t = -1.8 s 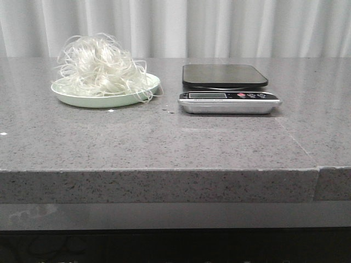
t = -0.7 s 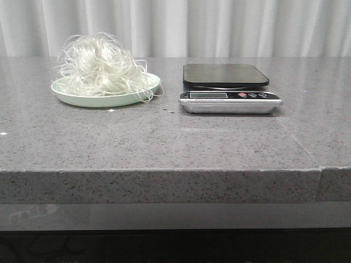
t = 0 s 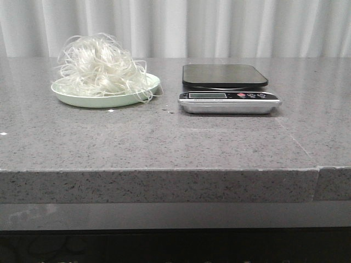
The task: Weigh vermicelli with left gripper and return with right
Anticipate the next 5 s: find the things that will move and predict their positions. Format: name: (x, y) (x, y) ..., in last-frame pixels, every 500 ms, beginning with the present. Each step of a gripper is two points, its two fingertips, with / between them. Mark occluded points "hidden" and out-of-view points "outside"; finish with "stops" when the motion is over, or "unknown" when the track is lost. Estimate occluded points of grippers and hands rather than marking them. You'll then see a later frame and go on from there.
white vermicelli bundle: (103, 69) (103, 69) (103, 69) (103, 69) (103, 70) (104, 73) (104, 73) (130, 38) (182, 41) (226, 55) (226, 53)
left gripper: outside outside outside (20, 21)/(65, 25) (54, 37)/(96, 40) (87, 52)/(118, 55) (92, 52)/(109, 53) outside outside (218, 26)/(230, 25) outside

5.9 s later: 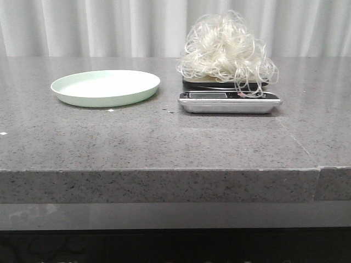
white vermicelli bundle: (226, 50) (226, 50) (226, 50) (226, 50) (226, 56) (202, 20) (123, 23) (109, 51) (109, 67) stops
right gripper: outside outside outside (211, 28)/(247, 25) (216, 43)/(230, 42) outside outside (100, 16)/(113, 14) outside outside outside

